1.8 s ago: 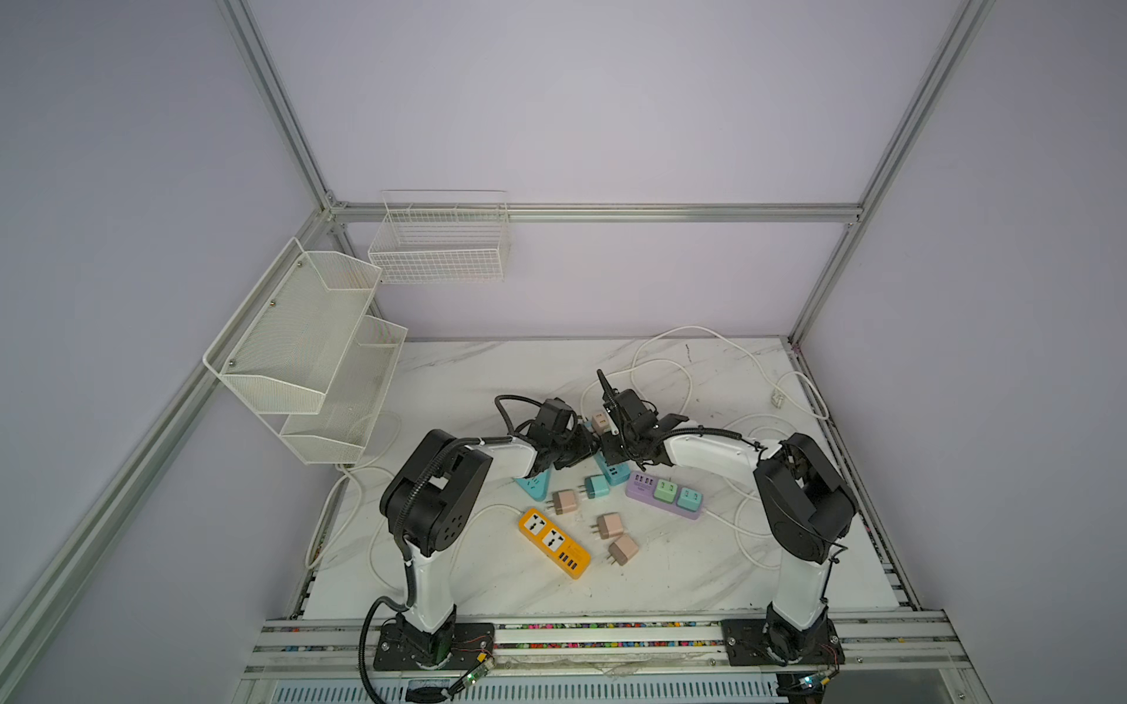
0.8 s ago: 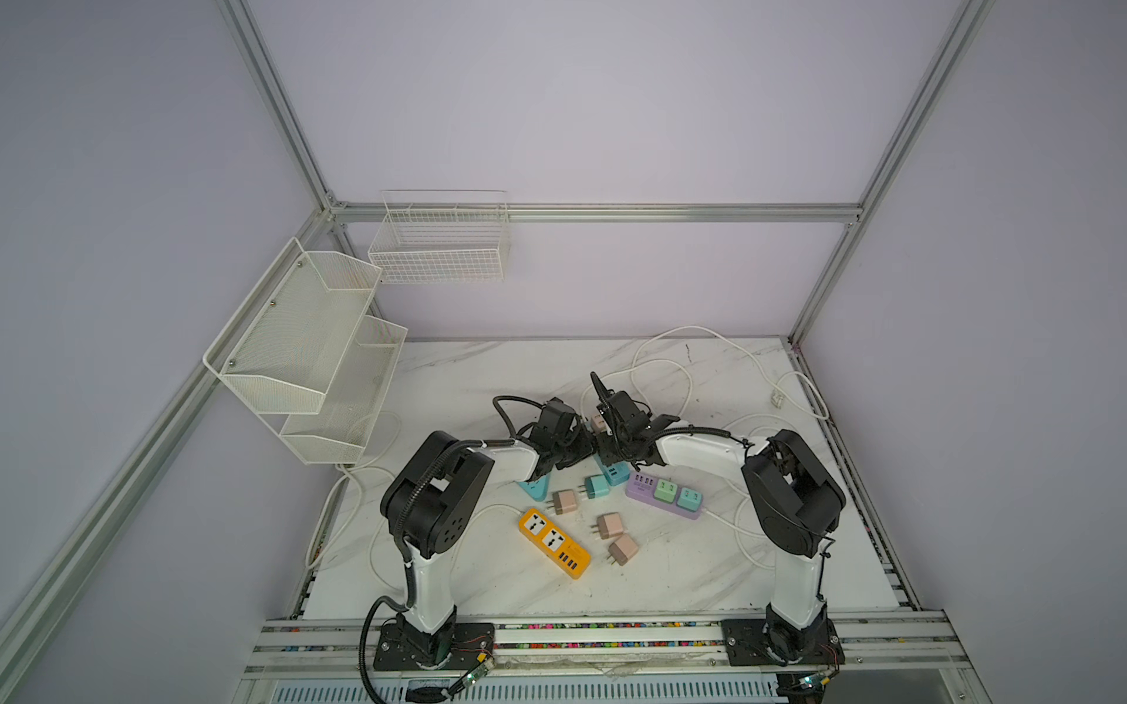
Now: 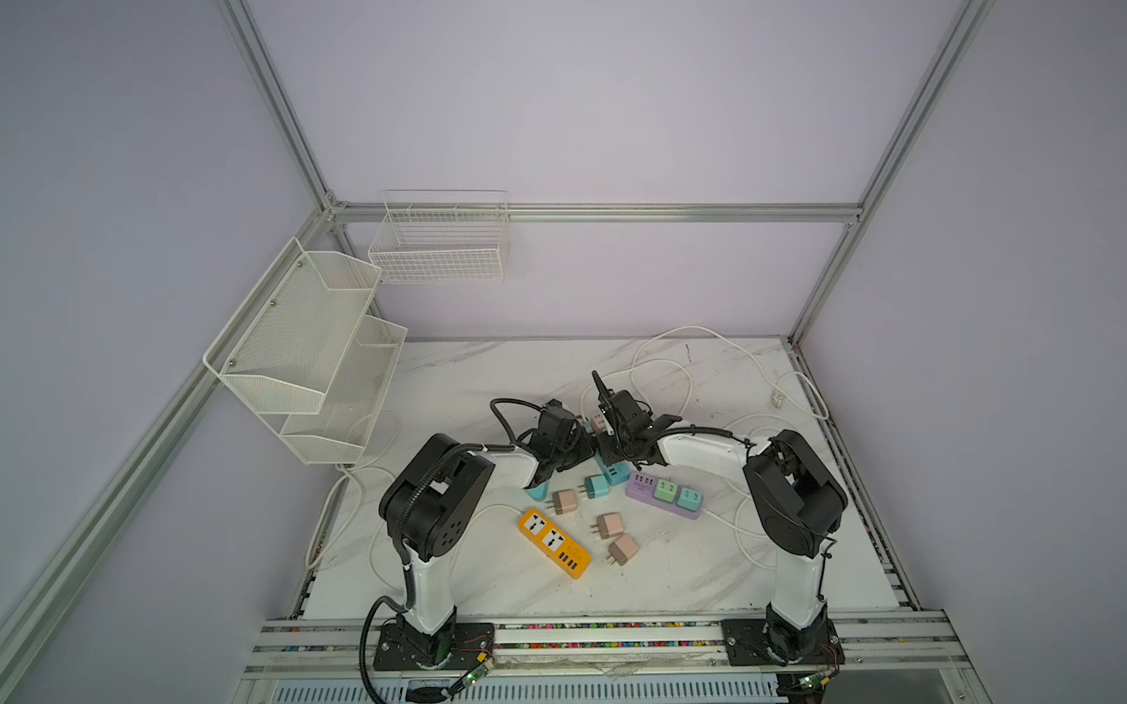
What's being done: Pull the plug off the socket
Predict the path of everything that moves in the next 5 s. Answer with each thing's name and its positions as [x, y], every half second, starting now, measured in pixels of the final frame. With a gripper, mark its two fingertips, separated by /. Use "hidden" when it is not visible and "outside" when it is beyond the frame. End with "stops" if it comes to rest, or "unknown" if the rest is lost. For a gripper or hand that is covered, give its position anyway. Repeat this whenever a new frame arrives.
green plug: [604, 442] [604, 442] [604, 442] [602, 442] hidden hidden hidden hidden hidden [655, 435] hidden
robot's right gripper: [601, 447]/[612, 444] [601, 447]/[612, 444] [601, 447]/[612, 444] [601, 446]/[612, 442] [620, 416]/[632, 414] [634, 421]/[644, 422] [636, 425]/[644, 427] [636, 434]/[644, 436] [637, 431]/[650, 435] [648, 433]/[671, 437] [640, 422]/[665, 422]

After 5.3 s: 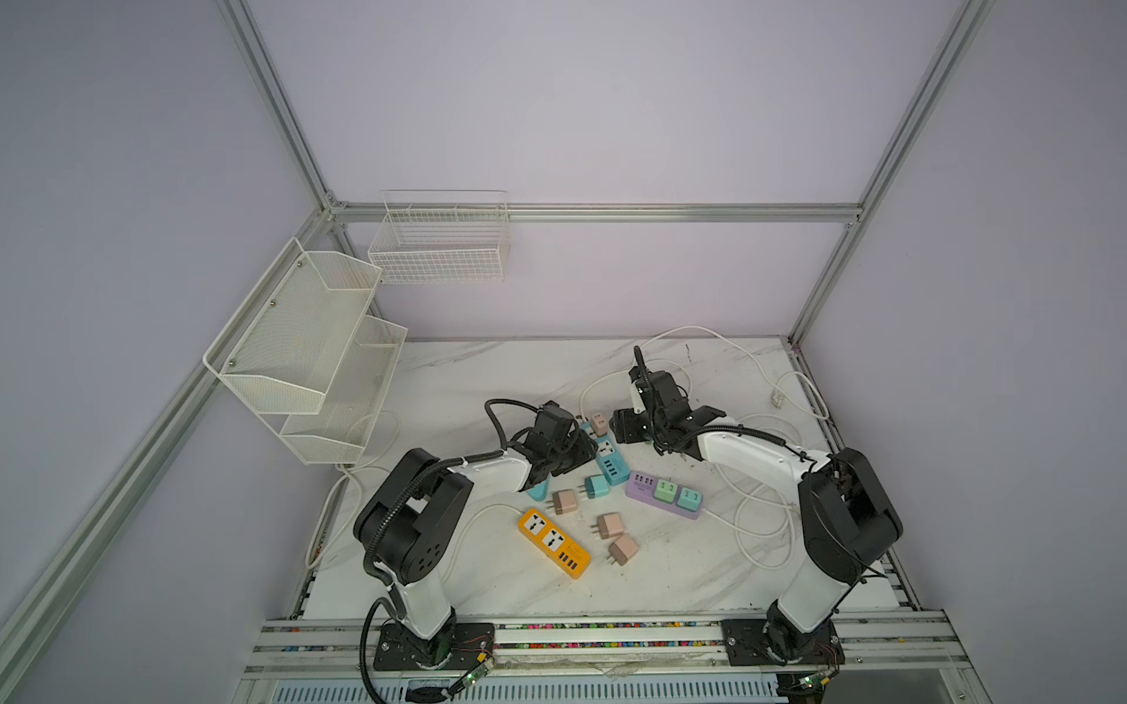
robot's right gripper: [611, 423]/[636, 420] [594, 423]/[617, 419] [591, 427]/[611, 423] [590, 430]/[606, 427] [592, 430]/[602, 427] [592, 431]/[602, 427] [591, 431]/[602, 428] [591, 431]/[602, 427] [592, 429]/[602, 425] [596, 418]/[607, 415] [601, 410]/[612, 408]

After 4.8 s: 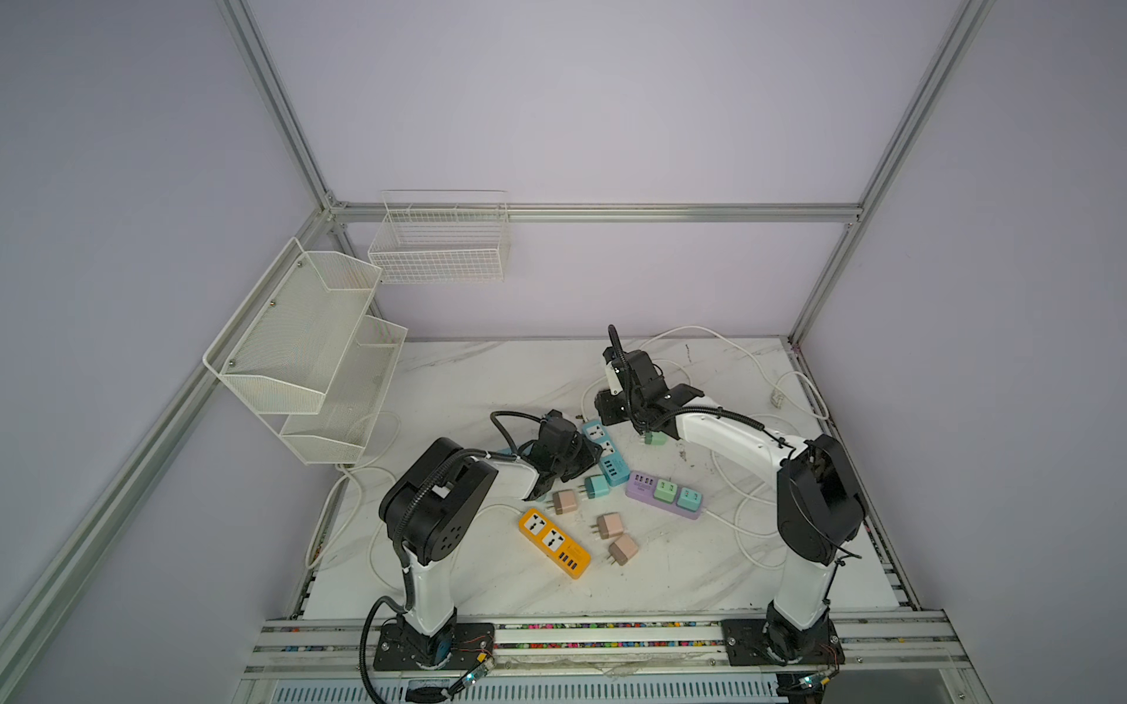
robot's left gripper: [595, 457]/[602, 452] [590, 460]/[600, 454] [591, 460]/[603, 454] [597, 472]/[612, 467] [597, 474]/[613, 468] [596, 476]/[613, 470] [596, 477]/[613, 471] [604, 481]/[623, 475] [632, 507]/[652, 501] [635, 507]/[654, 501] [632, 500]/[649, 493]
robot's right gripper: [596, 404]/[608, 401] [619, 413]/[629, 413] [630, 427]/[639, 429] [628, 432]/[636, 435] [621, 428]/[629, 431] [615, 430]/[624, 433] [618, 425]/[634, 429] [622, 416]/[640, 419] [649, 436]/[672, 440] [675, 454]/[699, 463] [689, 467]/[707, 477]

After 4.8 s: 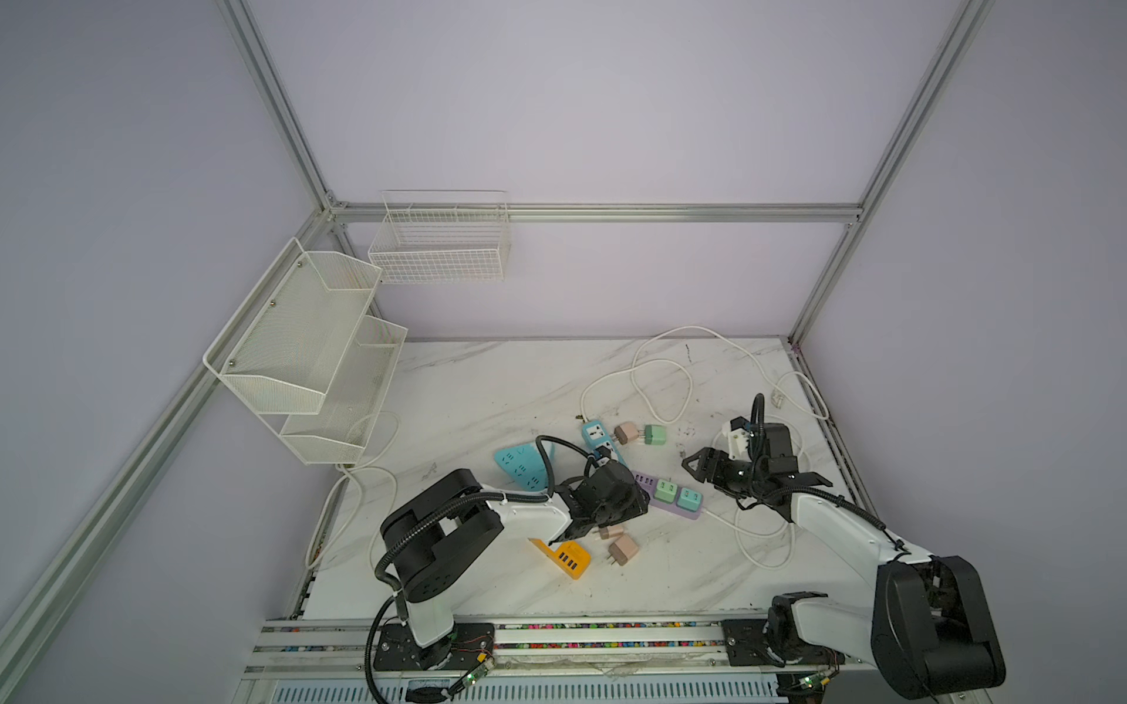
robot's left gripper: [632, 503]/[649, 496] [634, 494]/[650, 487] [642, 475]/[658, 468] [651, 464]/[666, 458] stops
robot's right gripper: [684, 463]/[706, 474] [695, 474]/[707, 482] [700, 481]/[709, 488] [702, 488]/[708, 493] [693, 481]/[703, 489] [682, 452]/[705, 459] [666, 461]/[690, 463] [665, 466]/[682, 466] stops

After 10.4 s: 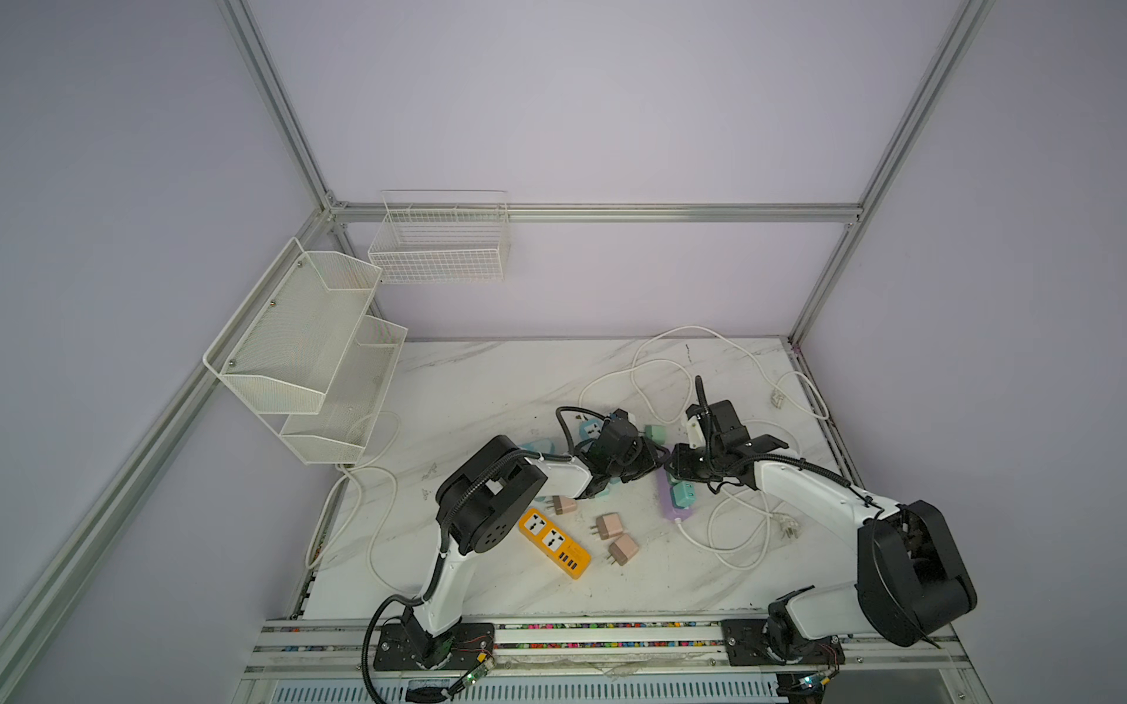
green plug: [680, 475] [678, 475] [676, 475] [676, 475] [678, 474] [683, 461] [692, 444] stops
robot's right gripper: [664, 466]/[675, 467] [663, 467]/[674, 468] [661, 468]/[672, 469] [664, 464]/[675, 466] [665, 464]/[675, 465] [656, 450]/[666, 451] [694, 426]/[702, 431] [686, 432]/[693, 437] [690, 429]/[697, 435] [695, 424]/[713, 435] [684, 428]/[706, 437]

